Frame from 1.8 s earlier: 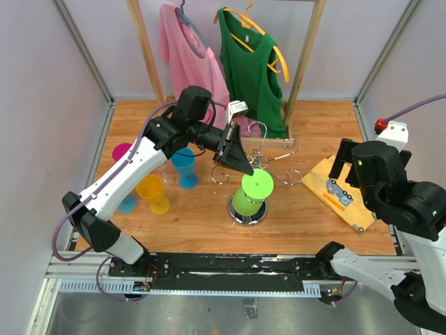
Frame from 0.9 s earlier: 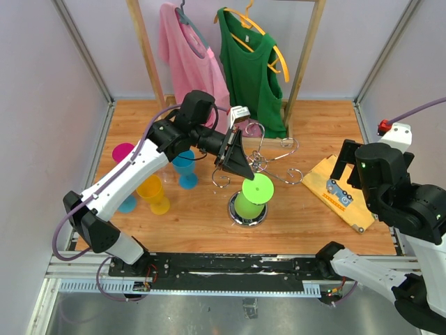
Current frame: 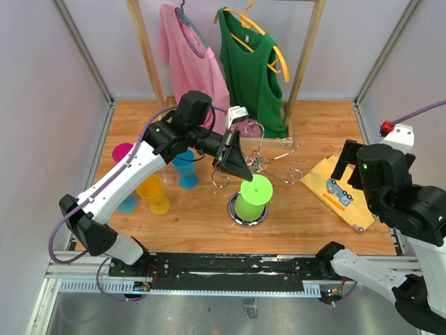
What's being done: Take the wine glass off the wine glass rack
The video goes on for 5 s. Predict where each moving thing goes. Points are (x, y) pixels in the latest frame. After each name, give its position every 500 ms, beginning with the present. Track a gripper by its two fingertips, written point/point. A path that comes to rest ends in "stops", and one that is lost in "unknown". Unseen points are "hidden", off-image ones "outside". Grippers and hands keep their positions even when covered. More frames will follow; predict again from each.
green wine glass: (253, 198) (254, 193) (253, 193) (254, 193) (255, 189) (257, 188) (260, 191) (266, 193) (270, 194) (273, 195) (276, 195)
robot's left gripper: (253, 178)/(253, 178) (254, 173)/(254, 173) (257, 173)/(257, 173) (260, 173)/(260, 173) (262, 169)/(262, 169) (264, 169)/(264, 169) (266, 172)/(266, 172) (270, 172)/(270, 172) (273, 172)/(273, 172) (277, 171)/(277, 171) (279, 171)/(279, 171)

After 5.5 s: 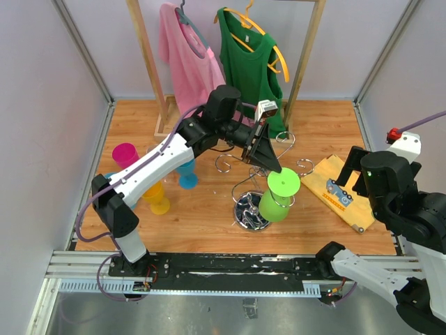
green wine glass: (279, 195) (282, 192) (286, 188) (289, 189) (293, 196) (298, 205) (308, 198) (304, 164) (273, 120) (233, 92) (222, 83)
robot's left gripper: (281, 170)/(281, 170) (284, 169)/(284, 169) (285, 167)/(285, 167) (287, 167)/(288, 167) (292, 175)/(292, 174) (297, 183)/(297, 183) (306, 176)/(306, 176) (302, 155)/(302, 155) (249, 81)/(249, 81) (207, 70)/(207, 70) (206, 74)/(206, 74)
robot's right gripper: (345, 167)/(381, 177) (345, 168)/(381, 178) (345, 168)/(381, 178) (345, 168)/(381, 178) (347, 169)/(382, 179) (347, 169)/(383, 180) (352, 169)/(388, 180) (352, 160)/(389, 172) (323, 126)/(359, 132) (267, 96)/(295, 96) (240, 82)/(256, 79)

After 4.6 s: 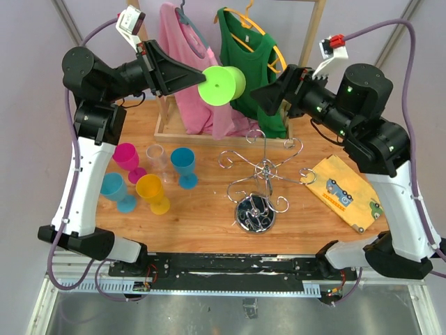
green wine glass: (222, 84) (222, 83) (223, 81) (232, 78) (244, 74) (226, 67) (218, 66) (209, 69) (195, 66) (192, 66) (180, 92)
robot's left gripper: (204, 74)/(204, 74) (207, 73)/(207, 73) (209, 71)/(209, 71) (210, 74)/(210, 74) (189, 69)/(184, 67) (190, 70)/(183, 65) (190, 69)/(183, 64) (191, 68)/(185, 64) (171, 61)/(170, 61) (171, 64)/(171, 64) (165, 65)/(165, 65)
robot's right gripper: (252, 91)/(277, 90) (237, 81)/(250, 79) (225, 83)/(233, 82) (232, 86)/(232, 86) (263, 78)/(263, 78) (242, 71)/(242, 71) (239, 70)/(239, 70) (227, 74)/(227, 74) (237, 68)/(236, 68) (242, 79)/(227, 78) (256, 103)/(260, 96)

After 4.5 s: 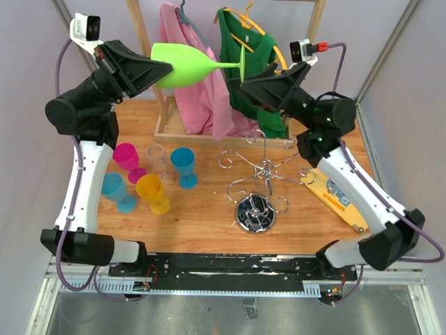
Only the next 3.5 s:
green wine glass: (192, 66) (179, 95) (166, 124) (174, 154) (177, 177) (179, 187) (182, 193) (182, 195)
robot's left gripper: (171, 63)/(171, 63) (164, 68)/(165, 68) (164, 125)/(164, 126) (174, 156)/(174, 156) (178, 179)/(179, 180) (183, 192)/(184, 192) (189, 192)/(189, 193) (188, 197)/(189, 198)
robot's right gripper: (243, 82)/(228, 80) (258, 104)/(263, 98) (277, 115)/(298, 118) (295, 127)/(322, 135) (307, 128)/(333, 138) (305, 134)/(332, 144) (305, 136)/(332, 146) (306, 138)/(332, 149)

